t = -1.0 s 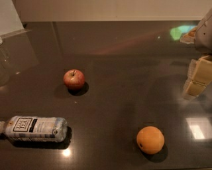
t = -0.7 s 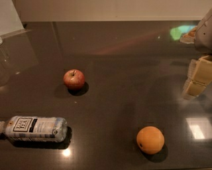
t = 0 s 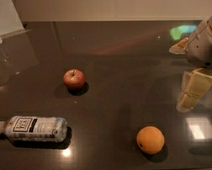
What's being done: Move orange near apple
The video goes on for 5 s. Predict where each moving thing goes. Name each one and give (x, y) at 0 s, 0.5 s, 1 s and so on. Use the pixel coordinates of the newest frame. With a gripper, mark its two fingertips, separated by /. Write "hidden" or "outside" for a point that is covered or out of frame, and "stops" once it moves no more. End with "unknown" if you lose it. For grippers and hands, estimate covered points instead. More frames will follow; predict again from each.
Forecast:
orange: (150, 140) (150, 140) (150, 140) (150, 140) (150, 140) (150, 138) (149, 130) (135, 108) (119, 88) (110, 81) (105, 80)
robot gripper: (170, 51)/(181, 110) (163, 67)/(180, 130) (157, 84)/(180, 156) (150, 94)/(172, 163) (143, 104)/(164, 169) (141, 111)/(153, 164) (141, 116)/(146, 146) (130, 96)/(133, 123) (115, 78)/(115, 100) (108, 73)/(106, 93) (104, 72)/(102, 90)

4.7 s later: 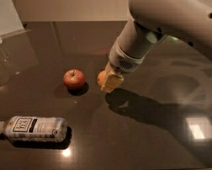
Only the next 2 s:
orange: (107, 79) (105, 81) (102, 82) (98, 82) (95, 82)
robot gripper: (105, 71)/(103, 90) (103, 72)/(101, 90) (101, 73)/(98, 91) (97, 74)/(94, 91) (94, 73)/(91, 91)

